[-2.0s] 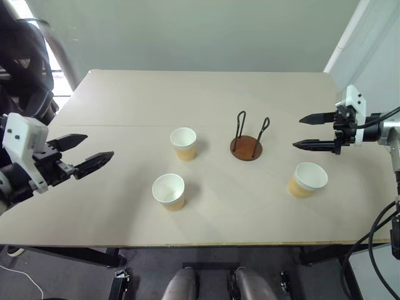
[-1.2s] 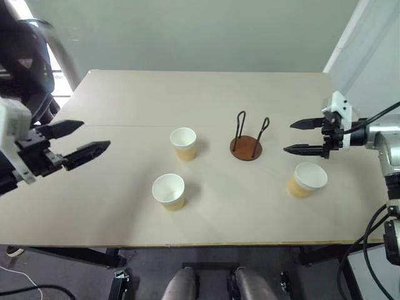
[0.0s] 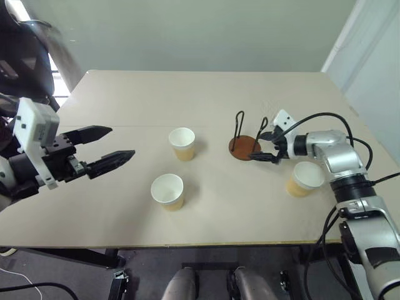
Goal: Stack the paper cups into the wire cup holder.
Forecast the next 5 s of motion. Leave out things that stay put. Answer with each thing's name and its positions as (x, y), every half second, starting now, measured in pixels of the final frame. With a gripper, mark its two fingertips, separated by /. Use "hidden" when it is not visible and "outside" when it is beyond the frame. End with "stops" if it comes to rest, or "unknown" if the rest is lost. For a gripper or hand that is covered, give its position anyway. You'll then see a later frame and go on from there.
wire cup holder with wooden base: (246, 139) (246, 140) (241, 157) (233, 194) (227, 197) stops
yellow and white paper cup: (305, 179) (305, 179) (308, 181) (302, 179) hidden hidden (304, 179) (303, 179) (295, 168) (274, 140) (241, 161)
left gripper: (113, 129)/(136, 151) (113, 129)/(136, 151) (112, 129)/(136, 151) (114, 129)/(137, 151) (117, 127)/(139, 151) (122, 127)/(141, 152) (144, 142)/(157, 169) (169, 160)/(177, 192) (165, 160)/(174, 194) (153, 163)/(162, 197) (149, 173)/(158, 207)
right gripper: (258, 136)/(249, 156) (252, 141)/(251, 144) (251, 156)/(249, 159) (246, 191)/(246, 195) (238, 198)/(239, 202) (265, 178)/(273, 202) (296, 162)/(306, 198) (302, 175)/(305, 201) (295, 171)/(293, 189) (283, 145)/(276, 158) (252, 163)/(247, 176)

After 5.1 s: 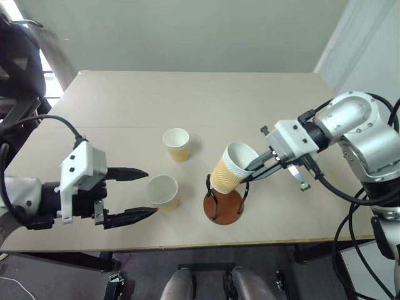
wire cup holder with wooden base: (225, 198) (225, 197) (226, 197) (228, 196) (228, 196) (228, 196) (231, 197) (231, 197) (231, 196) (234, 196) (241, 199)
yellow and white paper cup: (234, 167) (235, 173) (233, 180) (232, 188) (231, 190) (231, 190) (234, 191) (234, 191) (235, 191) (238, 191) (244, 194)
yellow and white paper cup: (162, 193) (162, 193) (161, 193) (160, 193) (160, 194) (160, 194) (161, 195) (158, 194) (169, 178) (199, 149) (239, 151)
yellow and white paper cup: (176, 144) (176, 144) (175, 145) (174, 145) (174, 145) (174, 145) (177, 145) (178, 145) (179, 144) hidden (187, 145)
left gripper: (149, 175)/(158, 209) (148, 165)/(159, 201) (136, 158)/(147, 197) (128, 163)/(137, 205) (134, 173)/(141, 212) (148, 187)/(150, 223) (157, 192)/(158, 217) (160, 198)/(161, 203) (168, 178)/(169, 183) (194, 148)/(196, 154) (233, 152)/(234, 158)
right gripper: (245, 169)/(241, 182) (242, 177)/(239, 188) (238, 179)/(241, 193) (232, 181)/(242, 198) (253, 163)/(265, 191) (295, 137)/(301, 171) (317, 128)/(318, 165) (321, 126)/(320, 164) (331, 129)/(326, 167) (348, 138)/(338, 175) (356, 140)/(343, 179)

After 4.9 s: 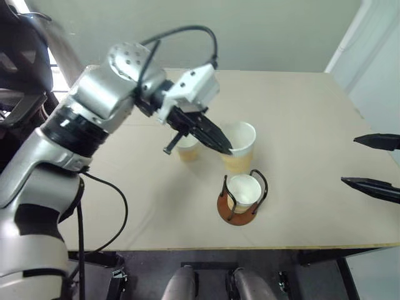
yellow and white paper cup: (238, 148) (247, 164) (250, 169) (248, 171) (250, 173) (246, 188) stops
yellow and white paper cup: (187, 145) (188, 145) (189, 145) (189, 145) (189, 145) (189, 145) (187, 144) (187, 144) (187, 144) (198, 126) (247, 135)
left gripper: (231, 149)/(233, 154) (241, 166)/(240, 172) (244, 171)/(242, 177) (241, 174)/(239, 179) (245, 174)/(241, 179) (269, 136)/(244, 169) (237, 124)/(224, 152) (212, 136)/(207, 156) (188, 148)/(190, 159) (198, 128)/(199, 133) (237, 132)/(241, 147)
right gripper: (353, 140)/(341, 179) (369, 139)/(352, 181) (391, 151)/(379, 195) (399, 154)/(390, 200) (399, 152)/(386, 198) (399, 145)/(377, 192) (373, 138)/(354, 180) (345, 134)/(329, 171) (317, 130)/(303, 163) (349, 126)/(338, 167) (369, 146)/(360, 191)

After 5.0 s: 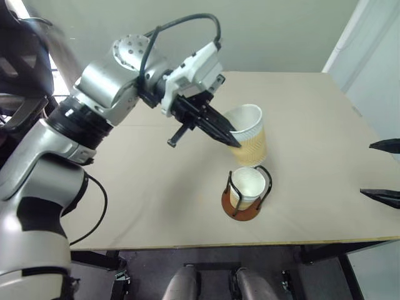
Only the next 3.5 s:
yellow and white paper cup: (247, 135) (254, 150) (251, 157) (252, 162) (252, 168) (251, 184) (245, 183) (251, 184)
left gripper: (237, 132)/(241, 147) (246, 148)/(248, 161) (244, 154)/(246, 167) (246, 159)/(247, 172) (249, 160)/(246, 175) (245, 145)/(230, 171) (175, 97)/(184, 120) (110, 128)/(133, 140)
right gripper: (369, 146)/(360, 191) (390, 127)/(378, 182) (389, 123)/(372, 172) (387, 127)/(369, 174) (393, 132)/(373, 179) (387, 131)/(368, 176) (351, 124)/(334, 152) (312, 113)/(296, 135)

